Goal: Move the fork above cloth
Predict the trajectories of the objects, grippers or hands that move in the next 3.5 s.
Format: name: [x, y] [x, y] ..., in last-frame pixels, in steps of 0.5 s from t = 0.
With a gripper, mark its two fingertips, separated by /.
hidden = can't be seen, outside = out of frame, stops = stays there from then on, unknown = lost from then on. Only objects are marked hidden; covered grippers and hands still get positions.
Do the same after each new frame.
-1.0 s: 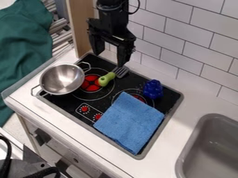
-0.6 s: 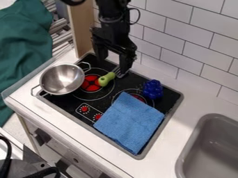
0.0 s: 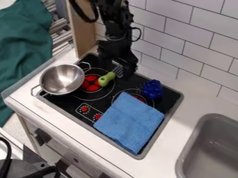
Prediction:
grey spatula with green handle: [114, 75] [114, 75] [113, 75] [112, 75] [121, 75] [129, 84] [129, 114] [135, 118]
black robot gripper: [105, 68]/[126, 79] [95, 67]/[116, 79] [97, 70]/[114, 80] [105, 72]/[114, 79] [115, 73]/[123, 79] [122, 84]/[131, 90] [117, 116]/[131, 124] [119, 117]/[139, 128]

